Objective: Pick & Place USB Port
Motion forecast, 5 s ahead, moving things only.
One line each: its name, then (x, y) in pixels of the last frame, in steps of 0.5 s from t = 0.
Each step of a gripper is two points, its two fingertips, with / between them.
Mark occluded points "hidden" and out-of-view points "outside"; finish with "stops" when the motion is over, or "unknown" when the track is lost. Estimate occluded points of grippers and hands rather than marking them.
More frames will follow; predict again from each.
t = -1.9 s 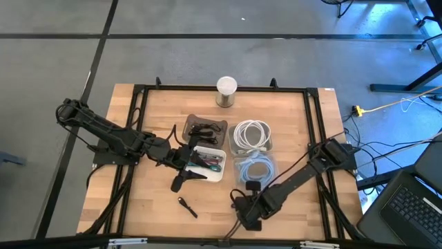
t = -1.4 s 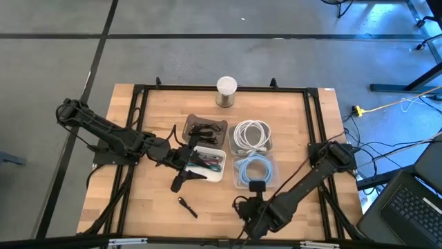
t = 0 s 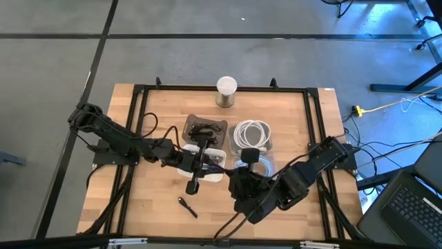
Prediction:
dark blue bundled cable: (224, 171) (225, 169) (220, 163) (206, 147) hidden hidden (199, 169) stops
robot's left gripper: (225, 171)/(224, 172) (225, 171)/(225, 171) (225, 163)/(225, 163) (209, 154)/(209, 154) (203, 161)/(203, 161) (203, 162)/(203, 162) (206, 169)/(206, 169) (205, 167)/(205, 174) (213, 177)/(212, 187) (194, 207)/(191, 215) (191, 205)/(188, 212)
robot's right gripper: (227, 171)/(227, 171) (238, 170)/(239, 164) (249, 192)/(249, 182) (247, 187)/(247, 180) (246, 184)/(246, 177) (246, 185)/(246, 178) (246, 185)/(246, 178) (246, 185)/(246, 178) (249, 192)/(249, 185) (252, 197)/(252, 190) (252, 197)/(252, 189)

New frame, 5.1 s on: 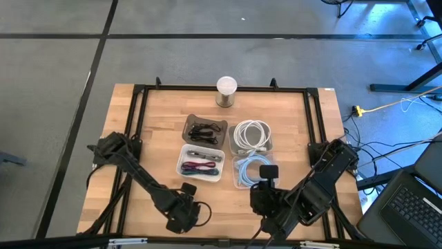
short black USB cable: hidden hidden hidden hidden hidden (207, 119) (205, 122) (203, 128) stops
robot's left gripper: (190, 205)/(187, 212) (186, 202)/(186, 203) (198, 184)/(198, 184) (199, 174)/(199, 174) (212, 140)/(212, 140) (209, 118)/(209, 119) (208, 121)/(208, 121) (208, 127)/(208, 128) (207, 132)/(207, 132) (209, 128)/(208, 132) (224, 116)/(226, 122)
robot's right gripper: (252, 197)/(252, 189) (264, 171)/(264, 169) (273, 149)/(273, 149) (276, 148)/(276, 148) (275, 146)/(275, 146) (275, 134)/(275, 134) (276, 127)/(277, 126) stops

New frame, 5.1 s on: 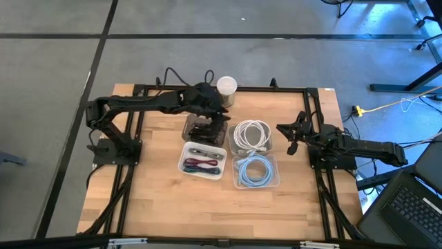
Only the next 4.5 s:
robot's left gripper: (228, 113)/(230, 119) (212, 107)/(210, 115) (183, 129)/(180, 137) (175, 130)/(174, 138) stops

